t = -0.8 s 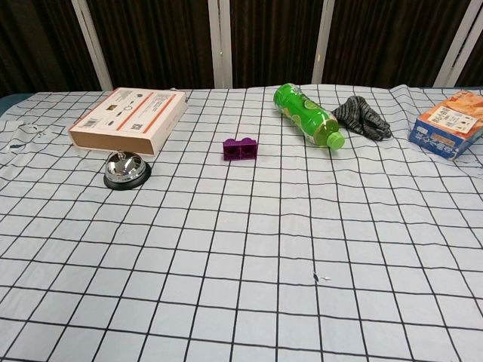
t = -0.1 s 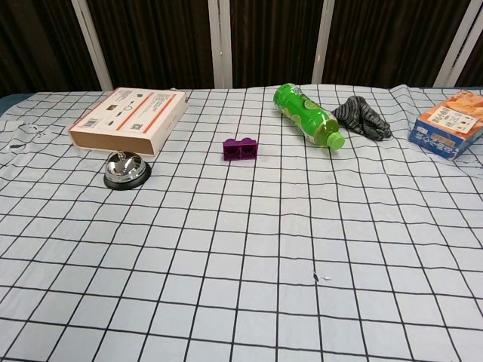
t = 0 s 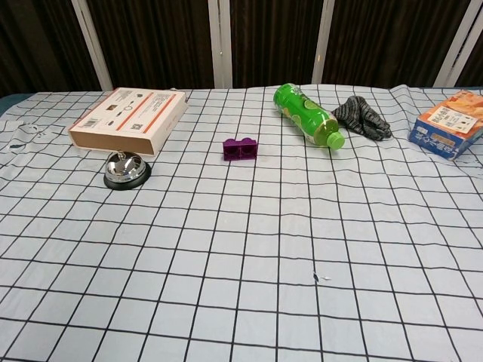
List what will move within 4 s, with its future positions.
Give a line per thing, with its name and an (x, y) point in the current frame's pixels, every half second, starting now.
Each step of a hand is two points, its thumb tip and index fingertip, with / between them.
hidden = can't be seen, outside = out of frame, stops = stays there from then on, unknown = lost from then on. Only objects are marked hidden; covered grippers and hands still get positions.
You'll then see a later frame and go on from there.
robot hand: outside outside (30, 120)/(63, 79) (90, 136)/(130, 107) (122, 157)/(158, 129) (134, 177)/(167, 151) (135, 170)/(169, 143) (62, 114)/(109, 73) outside

